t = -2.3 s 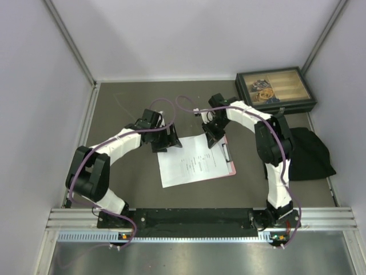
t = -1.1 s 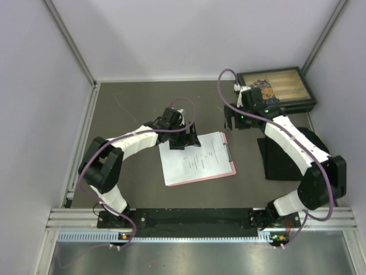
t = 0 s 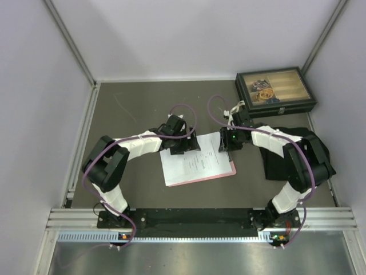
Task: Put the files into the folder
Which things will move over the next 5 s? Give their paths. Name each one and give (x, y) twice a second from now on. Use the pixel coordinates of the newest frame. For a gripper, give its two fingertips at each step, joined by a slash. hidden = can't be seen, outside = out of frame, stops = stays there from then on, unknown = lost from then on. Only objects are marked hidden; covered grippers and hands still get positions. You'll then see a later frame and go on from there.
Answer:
white printed paper sheets: (194, 158) (191, 160) (190, 160) (187, 160) stops
robot's left gripper: (184, 152)/(200, 149) (183, 152)/(199, 149) (182, 152)/(198, 148) (181, 151)/(197, 148) (177, 152)/(193, 149) (176, 150)/(193, 147) (176, 150)/(193, 147) (177, 150)/(194, 147) (175, 154)/(191, 150) stops
robot's right gripper: (220, 151)/(226, 150) (220, 152)/(221, 152) (218, 153)/(221, 153) (216, 155)/(218, 154) (206, 140)/(214, 138) (206, 142)/(214, 141) (205, 143)/(213, 141) (208, 145)/(219, 143) (220, 153)/(226, 152) (217, 154)/(224, 152) (219, 155)/(223, 154)

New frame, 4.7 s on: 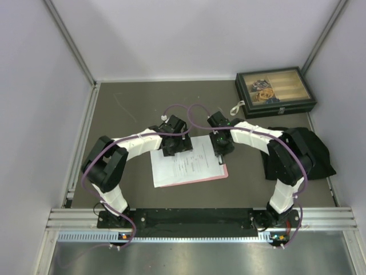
white printed paper sheets: (185, 161) (185, 161) (185, 160) (179, 158) (175, 160) (174, 163) stops
pink clipboard folder: (190, 160) (190, 160) (190, 160) (183, 158) (179, 159) (178, 162) stops
robot's left gripper: (175, 154)/(191, 150) (175, 154)/(191, 150) (174, 154)/(191, 150) (169, 153)/(186, 150) (167, 152)/(185, 150) (146, 146)/(164, 138) (131, 172)/(146, 160) (135, 173)/(149, 162) (138, 172)/(151, 162) (141, 172)/(153, 162) (142, 171)/(154, 161)
robot's right gripper: (218, 155)/(224, 154) (218, 155)/(223, 154) (218, 155)/(222, 154) (211, 150)/(214, 149) (212, 149)/(212, 149) (208, 153)/(210, 152) (204, 156)/(213, 153) (204, 152)/(211, 150) (203, 151)/(209, 149) (205, 154)/(213, 150) (203, 153)/(212, 150)

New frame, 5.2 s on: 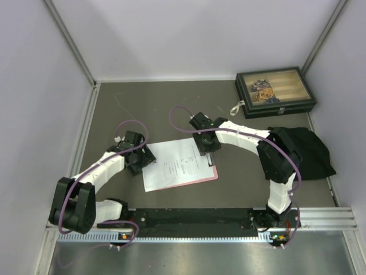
white printed paper sheets: (175, 164) (175, 164) (175, 163) (175, 161) (172, 160) (171, 159) stops
pink clipboard folder: (180, 163) (179, 164) (179, 165) (178, 163) (176, 161) (175, 160) (174, 160) stops
robot's left gripper: (142, 171)/(155, 161) (142, 171)/(155, 161) (143, 171)/(156, 162) (143, 170)/(157, 162) (141, 169)/(155, 162) (139, 169)/(156, 162) (135, 164)/(153, 156) (158, 159)/(172, 154) (163, 161)/(176, 156) stops
robot's right gripper: (204, 154)/(212, 151) (207, 157)/(214, 154) (207, 156)/(211, 155) (205, 153)/(209, 152) (202, 149)/(205, 149) (203, 148)/(205, 147) (204, 149)/(207, 149) (204, 153)/(206, 153) (199, 152)/(201, 151) stops

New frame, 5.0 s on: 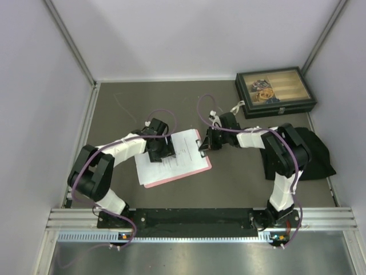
robot's left gripper: (161, 161)/(174, 156) (160, 158)/(173, 155) (159, 158)/(172, 155) (159, 158)/(174, 155) (166, 156)/(182, 153) (164, 151)/(182, 148) (126, 161)/(144, 152) (133, 165)/(149, 155) (140, 164)/(155, 155) stops

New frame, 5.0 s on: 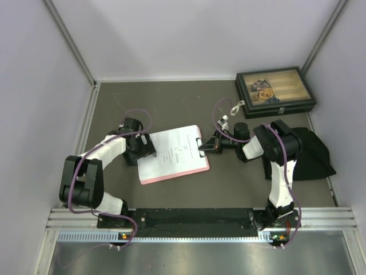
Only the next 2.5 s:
white printed paper sheets: (170, 153) (172, 153) (172, 153) (172, 153) (166, 149) (158, 146)
pink clipboard folder: (173, 155) (174, 155) (175, 155) (175, 155) (168, 151) (160, 147)
robot's left gripper: (139, 164)/(155, 156) (144, 161)/(160, 152) (133, 157)/(150, 147) (139, 155)/(156, 146) (138, 154)/(155, 146) (141, 155)/(158, 146)
robot's right gripper: (198, 148)/(198, 148) (194, 146)/(199, 147) (202, 153)/(214, 150) (194, 169)/(204, 167) (192, 169)/(203, 166) (179, 129)/(190, 127)

